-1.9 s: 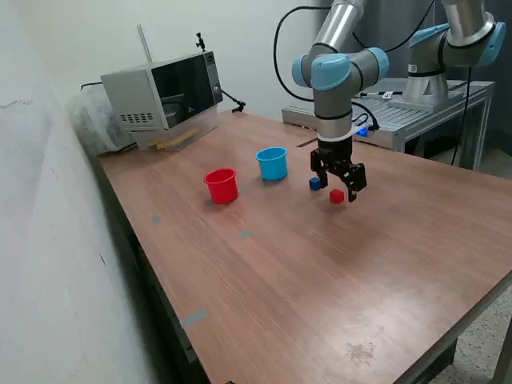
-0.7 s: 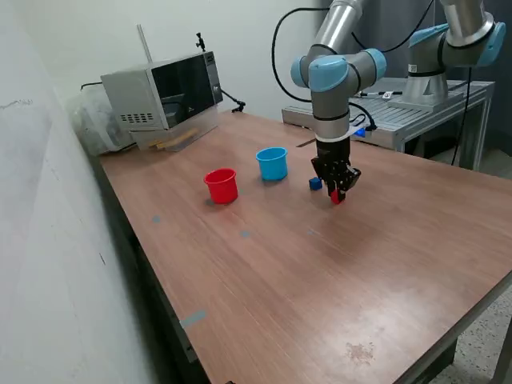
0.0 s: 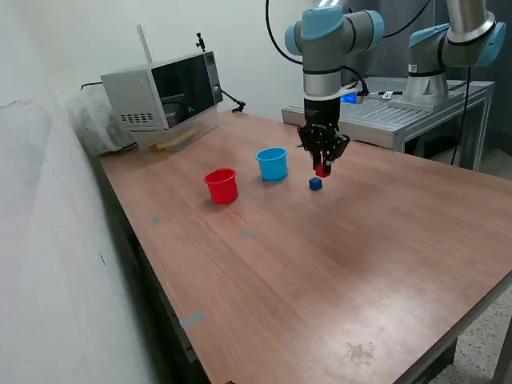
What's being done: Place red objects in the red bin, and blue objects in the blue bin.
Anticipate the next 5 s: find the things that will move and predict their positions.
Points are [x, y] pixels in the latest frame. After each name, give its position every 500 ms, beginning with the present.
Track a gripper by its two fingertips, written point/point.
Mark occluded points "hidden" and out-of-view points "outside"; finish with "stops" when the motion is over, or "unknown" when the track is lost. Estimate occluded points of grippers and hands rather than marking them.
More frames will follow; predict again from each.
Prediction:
red cube: [322, 170] [280, 154] [245, 143] [235, 154] [226, 158] [224, 161] hidden hidden hidden hidden hidden
gripper: [323, 170]/[323, 170] [278, 141]/[278, 141] [242, 141]/[242, 141] [234, 154]/[234, 154] [224, 156]/[224, 156] [221, 159]/[221, 159] [221, 162]/[221, 162] [217, 154]/[226, 169] [241, 137]/[253, 151] [282, 119]/[297, 131] [309, 125]/[328, 137]

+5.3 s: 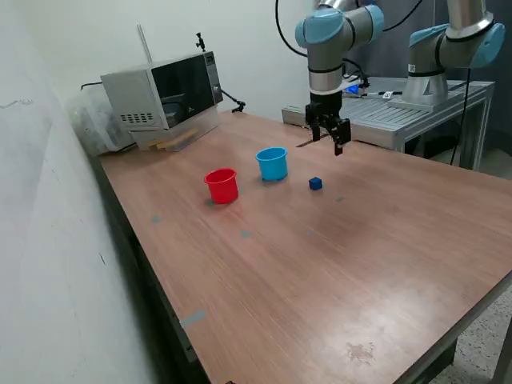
gripper: [318, 140]/[339, 153] [315, 158]/[335, 172] [304, 160]/[322, 175] [304, 163]/[321, 177] [305, 163]/[323, 177] [309, 164]/[327, 178] [313, 166]/[333, 180] [314, 168]/[334, 183] [311, 172]/[330, 187] stops

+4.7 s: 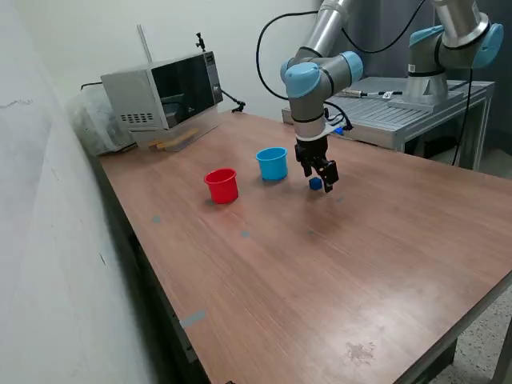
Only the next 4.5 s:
blue cube: [315, 184] [317, 185] [316, 182] [303, 165] [280, 144] [271, 137] [273, 137] [277, 149] hidden hidden
gripper: [310, 175]/[329, 190] [320, 186]/[320, 186] [319, 186]/[319, 186] [306, 166]/[306, 166] [280, 144]/[280, 144] [270, 138]/[270, 138] [276, 139]/[276, 139] [277, 139]/[277, 139] [271, 126]/[282, 137] [307, 67]/[330, 71]

